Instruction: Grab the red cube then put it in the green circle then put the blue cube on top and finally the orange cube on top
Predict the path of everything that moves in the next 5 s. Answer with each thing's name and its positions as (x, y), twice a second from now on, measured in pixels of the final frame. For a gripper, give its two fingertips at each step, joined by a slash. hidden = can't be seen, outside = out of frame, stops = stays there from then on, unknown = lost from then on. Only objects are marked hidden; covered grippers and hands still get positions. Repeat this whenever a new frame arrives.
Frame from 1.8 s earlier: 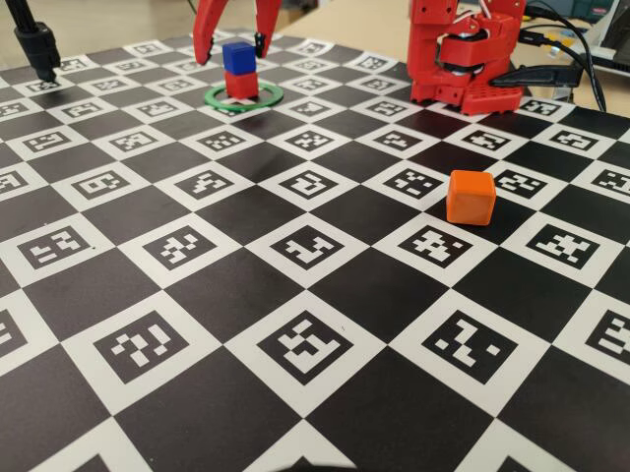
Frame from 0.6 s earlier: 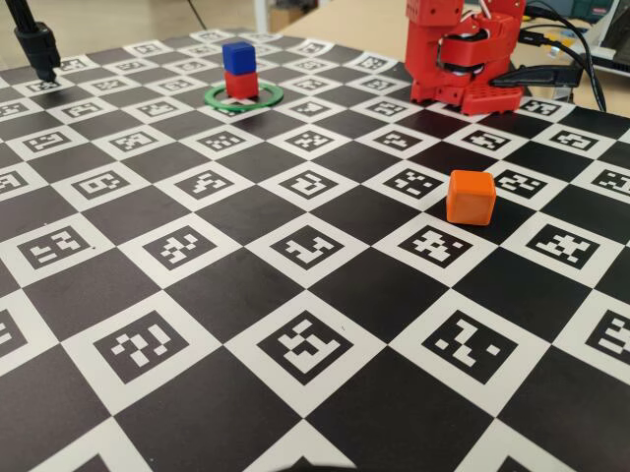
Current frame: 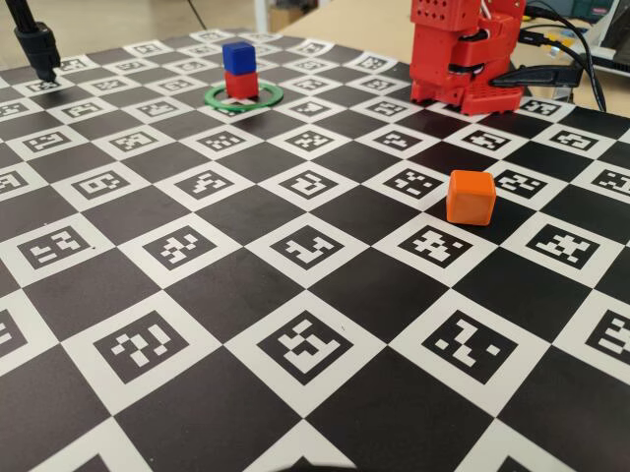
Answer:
red robot gripper: outside outside outside outside (496, 156)/(564, 147) (451, 192)/(527, 177) (431, 205)/(506, 186) (416, 212)/(491, 190) (419, 218)/(484, 191) (432, 224)/(478, 191) (455, 230)/(474, 191)

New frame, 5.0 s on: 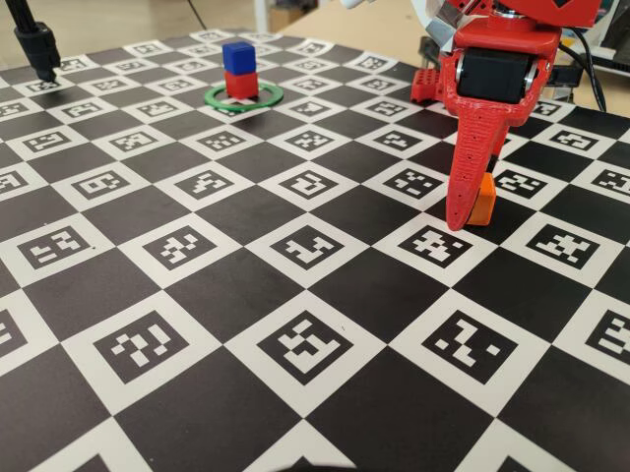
orange cube: (471, 198) (471, 198) (471, 198) (470, 196) (454, 159) (419, 71) (366, 19) hidden hidden hidden (233, 0)
red robot gripper: (455, 230)/(474, 191) (466, 232)/(472, 191) (467, 236)/(472, 190) (461, 233)/(469, 195) (446, 186)/(457, 163) (403, 97)/(426, 84) (346, 40)/(378, 33) outside outside outside outside

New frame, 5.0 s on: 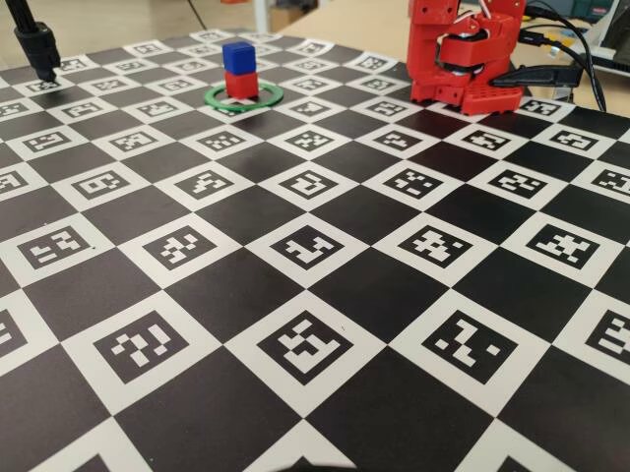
orange cube: (233, 0) (233, 11) (237, 23) (239, 29) stops
red robot gripper: outside (215, 27)/(247, 23) (219, 34)/(251, 30) (221, 40)/(253, 36) (220, 41)/(252, 37) (211, 42)/(253, 37) (195, 34)/(254, 30) (195, 15)/(258, 11) (195, 2)/(260, 0) outside (285, 44)/(291, 45)

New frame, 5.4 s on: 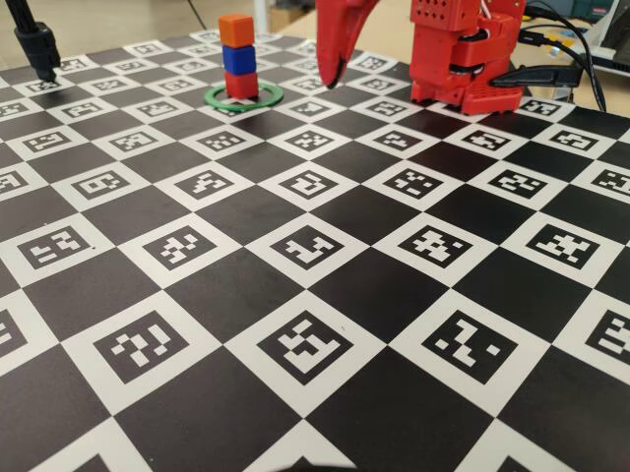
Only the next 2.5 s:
red robot gripper: (329, 88)/(333, 87) (326, 107)/(324, 106) (324, 112)/(319, 111) (348, 116)/(343, 116) (366, 121)/(360, 120) (366, 121)/(360, 121)

